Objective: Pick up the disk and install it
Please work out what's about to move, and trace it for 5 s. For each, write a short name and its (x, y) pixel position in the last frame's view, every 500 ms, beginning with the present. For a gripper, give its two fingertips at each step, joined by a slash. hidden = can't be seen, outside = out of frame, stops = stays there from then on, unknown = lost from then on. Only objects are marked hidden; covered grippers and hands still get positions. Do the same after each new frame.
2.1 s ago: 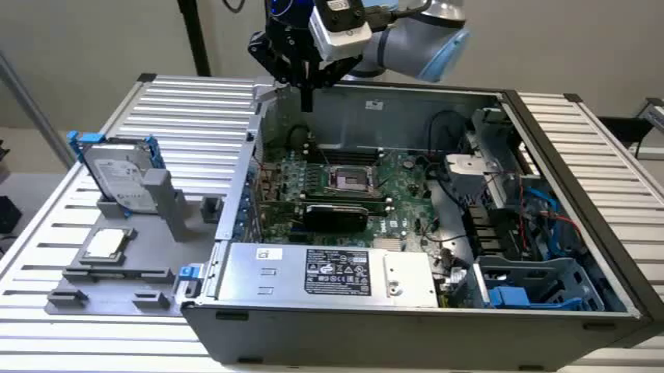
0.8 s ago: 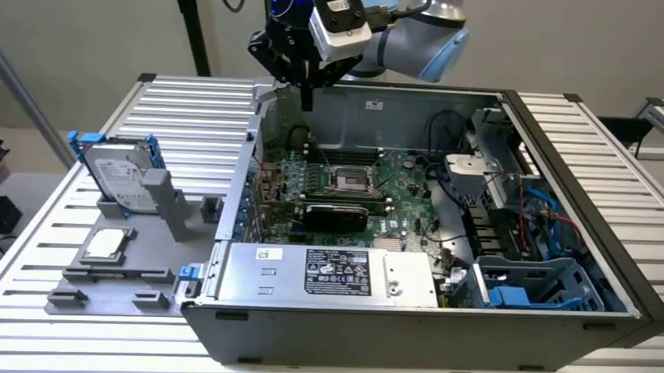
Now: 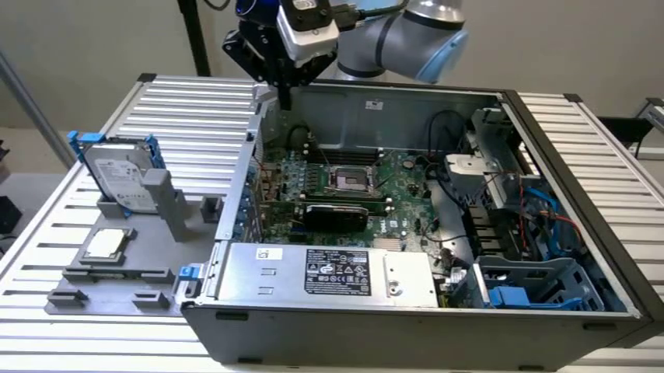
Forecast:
gripper: (289, 106)/(288, 106) (271, 105)/(271, 105) (254, 105)/(253, 105) (236, 104)/(236, 104) (218, 103)/(218, 103) (200, 103)/(200, 103) (182, 103)/(182, 103) (164, 104)/(163, 104) (145, 106)/(144, 106) (125, 107)/(125, 107) (105, 107)/(105, 107)

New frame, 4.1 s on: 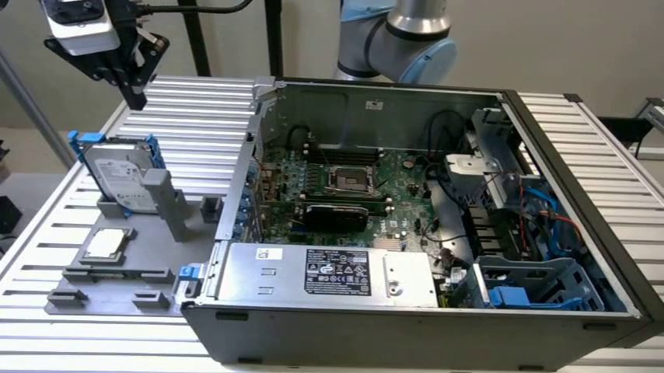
gripper: (141, 106)/(140, 106) (121, 107)/(121, 107) (102, 107)/(101, 107) (88, 106)/(87, 106) (79, 105)/(79, 105) (74, 106)/(74, 106) stops

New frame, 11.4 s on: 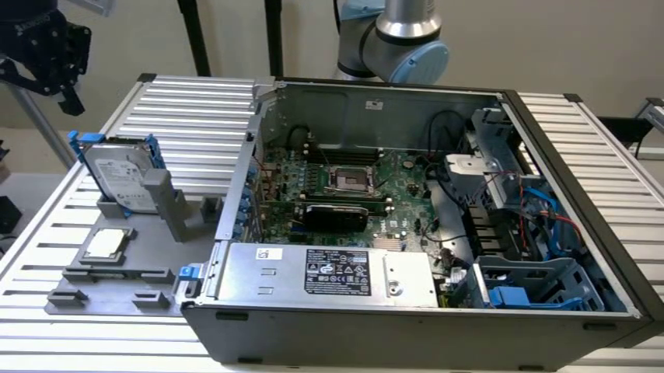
gripper: (74, 112)/(74, 112) (74, 113)/(74, 113) (75, 114)/(75, 115) (76, 115)/(75, 116) (76, 116)/(76, 117) (77, 116)/(76, 118) (81, 114)/(75, 124) (86, 113)/(74, 134) (91, 115)/(76, 140) (95, 120)/(80, 145) (99, 123)/(85, 148)

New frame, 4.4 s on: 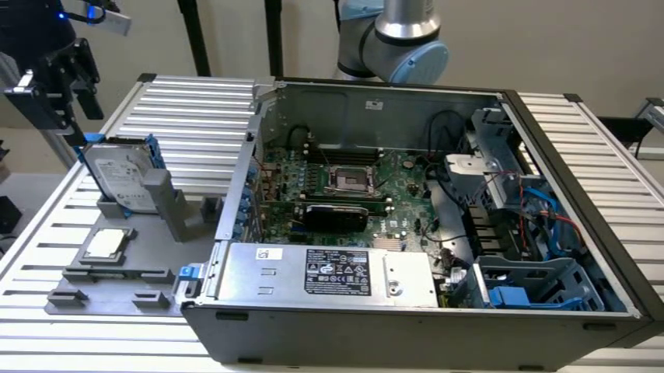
gripper: (94, 119)/(79, 144) (99, 123)/(84, 147) (102, 126)/(88, 151) (104, 131)/(90, 156) (106, 136)/(92, 161) (106, 143)/(92, 168) (107, 149)/(94, 174) (108, 150)/(94, 175) (108, 153)/(97, 172) stops

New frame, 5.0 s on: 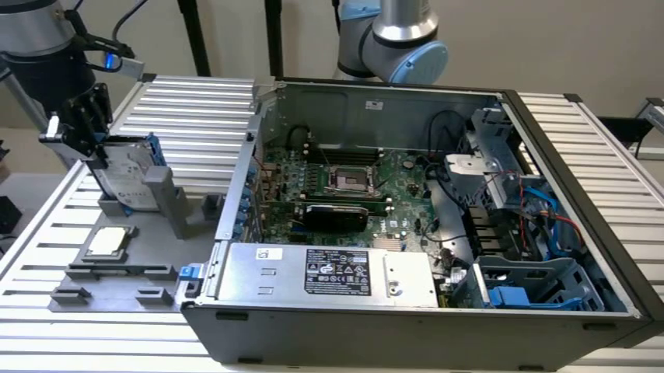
hard disk in blue caddy: (127, 172) (125, 173) (124, 175) (123, 174) (123, 171) (122, 169) (121, 167) (119, 156) (117, 145) (114, 134) (114, 119)
gripper: (107, 156)/(100, 168) (106, 158)/(100, 168) (104, 161)/(98, 171) (104, 161)/(98, 172) (104, 161)/(98, 172) (104, 160)/(98, 171) (100, 153)/(94, 163) (94, 141)/(88, 151) (89, 128)/(82, 138) (85, 114)/(78, 124) (84, 99)/(76, 110)

